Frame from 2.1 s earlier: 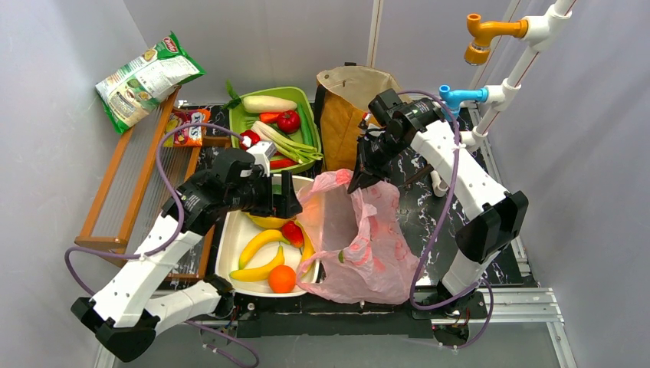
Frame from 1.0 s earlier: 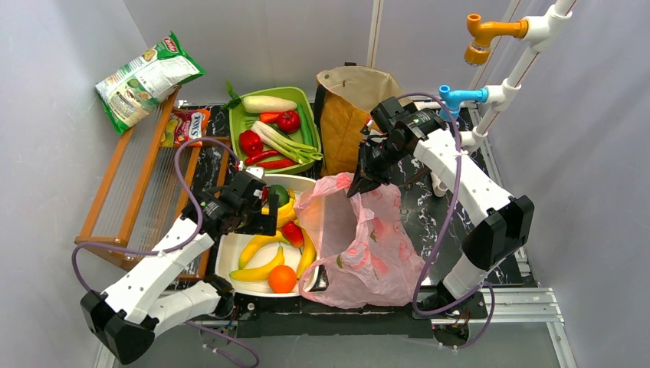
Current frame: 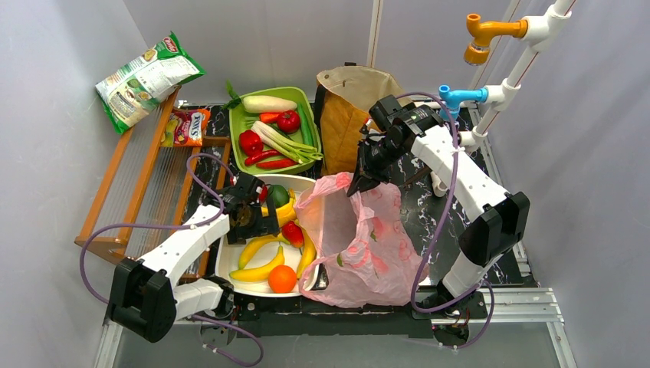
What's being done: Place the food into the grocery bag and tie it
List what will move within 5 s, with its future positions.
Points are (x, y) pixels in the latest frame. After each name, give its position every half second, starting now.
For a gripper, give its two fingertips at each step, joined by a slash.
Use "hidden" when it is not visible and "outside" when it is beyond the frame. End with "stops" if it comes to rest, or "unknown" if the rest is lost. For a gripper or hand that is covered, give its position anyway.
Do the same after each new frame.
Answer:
yellow banana: (260, 246) (261, 246) (264, 247) (266, 246) (268, 243) (268, 232) (263, 223) (257, 211) (258, 205) (288, 208) (312, 206)
robot's left gripper: (246, 242)/(275, 234) (251, 246)/(273, 239) (247, 252)/(276, 242) (255, 254)/(271, 249) (251, 256)/(275, 248) (255, 249)/(264, 246) (251, 239)/(260, 237) (242, 228)/(252, 226) (249, 217)/(258, 217) (282, 227)/(289, 229) (301, 209)/(309, 209)

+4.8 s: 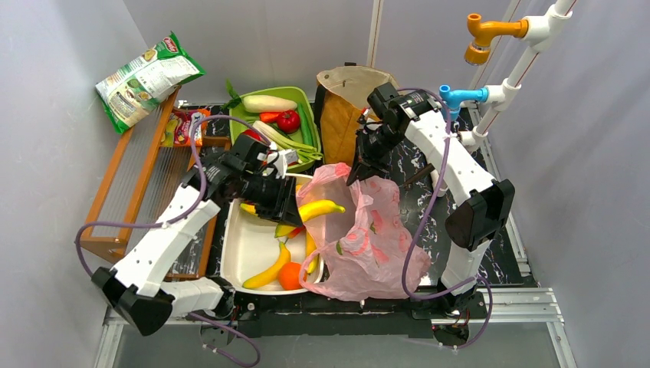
yellow banana: (307, 212) (319, 198) (308, 227) (289, 238) (285, 237) (285, 237) (285, 237) (287, 239) (285, 233) (284, 221) (298, 211)
robot's left gripper: (293, 224)/(301, 224) (306, 207)/(314, 207) (300, 205)/(327, 203) (297, 204)/(325, 203) (265, 226)/(296, 222) (258, 228)/(288, 220) (259, 225)/(284, 217) (274, 227)/(282, 225) (270, 210)/(278, 208) (259, 202)/(268, 199) (283, 193)/(292, 190)

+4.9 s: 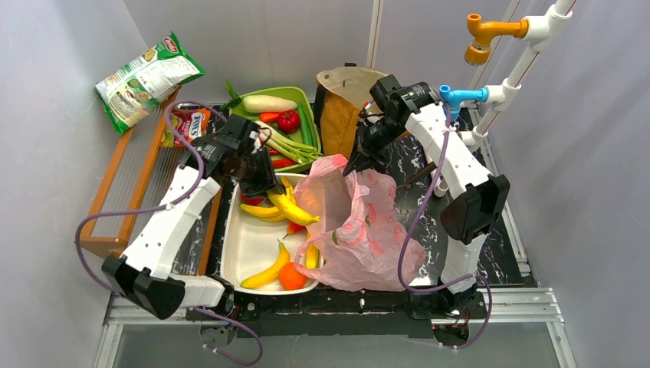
pink plastic bag: (357, 228) (358, 228) (359, 229) (359, 229) (359, 229) (359, 230) (359, 230) (357, 227) (355, 220) stops
yellow banana: (291, 209) (315, 214) (339, 218) (347, 220) (347, 220) (347, 220) (347, 220) (347, 218) (345, 215) stops
robot's left gripper: (271, 195)/(280, 192) (296, 187)/(305, 185) (310, 187)/(327, 186) (303, 185)/(335, 184) (264, 171)/(300, 172) (264, 172)/(299, 180) (250, 147)/(286, 146) (253, 135)/(283, 123) (246, 136)/(274, 127) (237, 128)/(264, 122) (231, 133)/(257, 127)
robot's right gripper: (344, 175)/(344, 175) (343, 174)/(343, 174) (342, 174)/(342, 174) (342, 174)/(342, 174) (342, 176)/(342, 176) (343, 178)/(343, 178) (343, 178)/(343, 178) (343, 179)/(343, 179) (343, 174)/(343, 174) (343, 159)/(343, 159) (348, 164)/(348, 164)

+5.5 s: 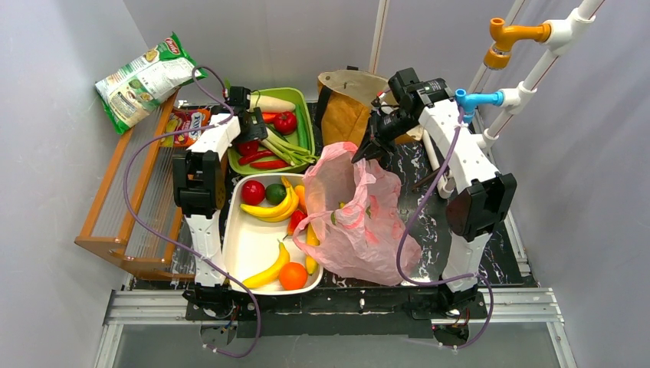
red bell pepper: (248, 144) (246, 143) (244, 140) (249, 132) (255, 127) (272, 132) (300, 156) (324, 180) (335, 185) (346, 209) (350, 221)
robot's left gripper: (234, 147)/(259, 140) (236, 146)/(250, 142) (233, 143)/(249, 137) (237, 131)/(253, 124) (241, 129)/(258, 122) (262, 139)/(280, 137) (296, 166)/(306, 173) (314, 185)/(323, 193) (322, 183)/(336, 191) (320, 181)/(339, 191) (302, 151)/(328, 156)

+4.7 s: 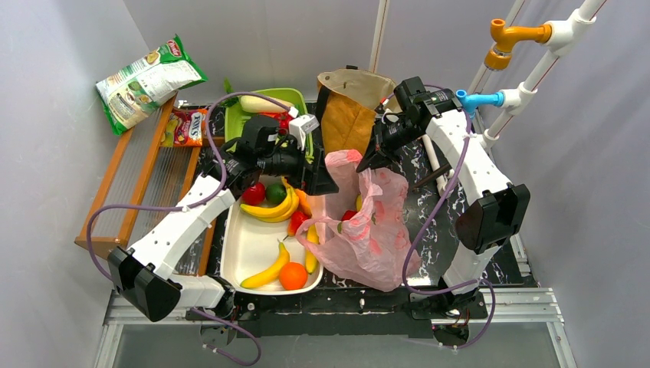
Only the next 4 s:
robot's left gripper: (320, 178)/(339, 189) (296, 148)/(324, 150) (271, 120)/(301, 112) (262, 118)/(290, 111) (265, 121)/(291, 115) (268, 121)/(293, 115) (271, 125)/(295, 120) stops

